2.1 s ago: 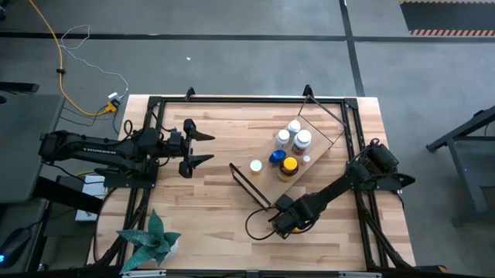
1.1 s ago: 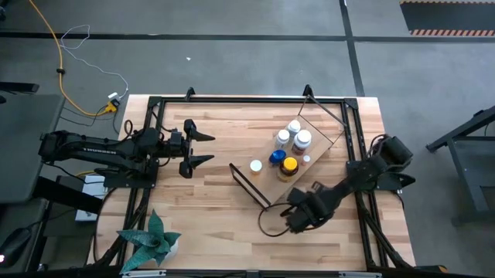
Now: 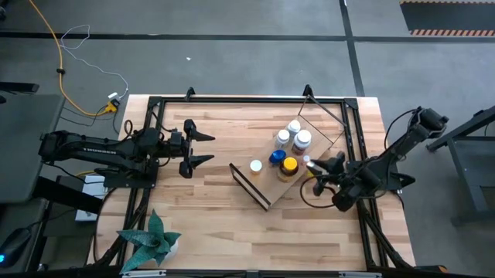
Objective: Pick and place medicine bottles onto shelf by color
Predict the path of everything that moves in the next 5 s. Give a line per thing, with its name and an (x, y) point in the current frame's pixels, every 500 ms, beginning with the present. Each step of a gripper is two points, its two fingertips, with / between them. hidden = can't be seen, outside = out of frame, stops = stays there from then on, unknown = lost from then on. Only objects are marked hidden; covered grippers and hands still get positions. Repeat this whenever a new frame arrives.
small amber bottle with white cap: (314, 168) (317, 158) (319, 152) (320, 150) (320, 148) (320, 148) (319, 148) stops
robot's right gripper: (306, 167)/(310, 162) (312, 151)/(317, 147) (315, 147)/(320, 144) (314, 146)/(319, 143) (314, 143)/(319, 140) (314, 143)/(319, 140) (314, 143)/(319, 140) (311, 147)/(319, 141) (307, 150)/(316, 143) stops

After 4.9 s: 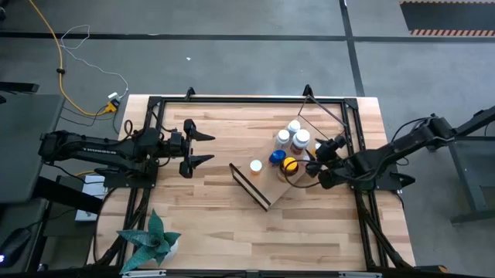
robot's left gripper: (215, 139)/(214, 155) (215, 139)/(214, 155) (215, 139)/(214, 155) (216, 138)/(215, 155) (190, 125)/(201, 133) (173, 127)/(185, 133) (175, 130)/(186, 136) (173, 129)/(185, 134) (172, 131)/(183, 137) (173, 132)/(181, 136) (176, 131)/(182, 134)
robot's right gripper: (306, 148)/(315, 139) (299, 162)/(305, 150) (281, 153)/(286, 140) (265, 150)/(267, 136) (258, 150)/(261, 137) stops

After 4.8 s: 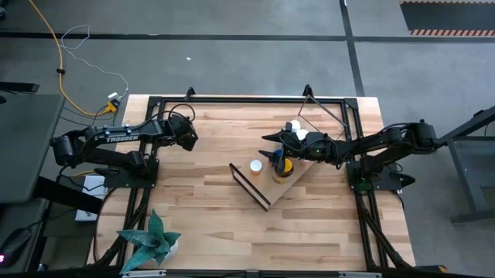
small pale bottle with white cap: hidden hidden hidden hidden hidden (261, 152) (260, 160) (259, 167) stops
orange bottle with white cap: (256, 167) (256, 167) (256, 167) (256, 167) (256, 167) (255, 168) (253, 173) (250, 177) stops
robot's left gripper: (174, 132)/(180, 135) (177, 131)/(182, 134) (198, 124)/(202, 127) (222, 120)/(225, 125) (255, 137)/(255, 143) (263, 149)/(262, 155) (264, 158)/(261, 164) (263, 163)/(260, 168) (264, 163)/(260, 170) (264, 160)/(260, 170) (264, 143)/(261, 153)
robot's right gripper: (258, 151)/(261, 138) (258, 151)/(261, 138) (258, 150)/(261, 138) (258, 151)/(260, 138) (264, 165)/(261, 151) (269, 173)/(265, 158) stops

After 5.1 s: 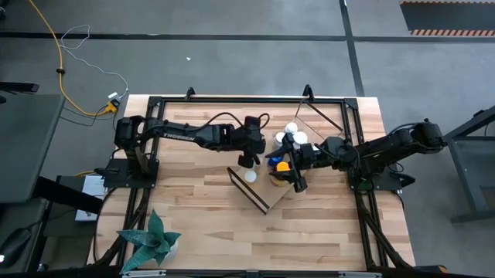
robot's left gripper: (264, 137)/(262, 147) (262, 127)/(261, 137) (262, 127)/(261, 136) (262, 127)/(261, 137) (250, 107)/(250, 117) (234, 110)/(236, 120) (211, 134)/(210, 146) (201, 153)/(198, 164) (195, 159)/(195, 160) (198, 162)/(198, 162) (198, 162)/(198, 163)
robot's right gripper: (269, 173)/(265, 158) (269, 173)/(265, 158) (269, 173)/(265, 158) (269, 173)/(265, 158) (269, 173)/(265, 158) (268, 174)/(264, 159) (267, 171)/(264, 156) (266, 170)/(264, 155) (266, 170)/(264, 155) (268, 168)/(266, 155) (288, 158)/(288, 156)

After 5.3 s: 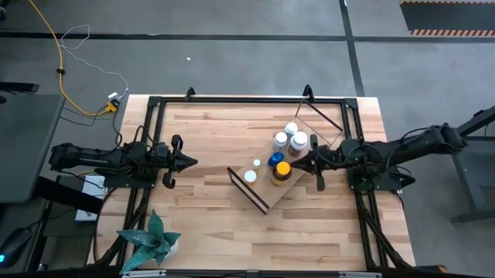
robot's right gripper: (289, 163)/(289, 163) (311, 153)/(311, 153) (310, 159)/(310, 159) stops

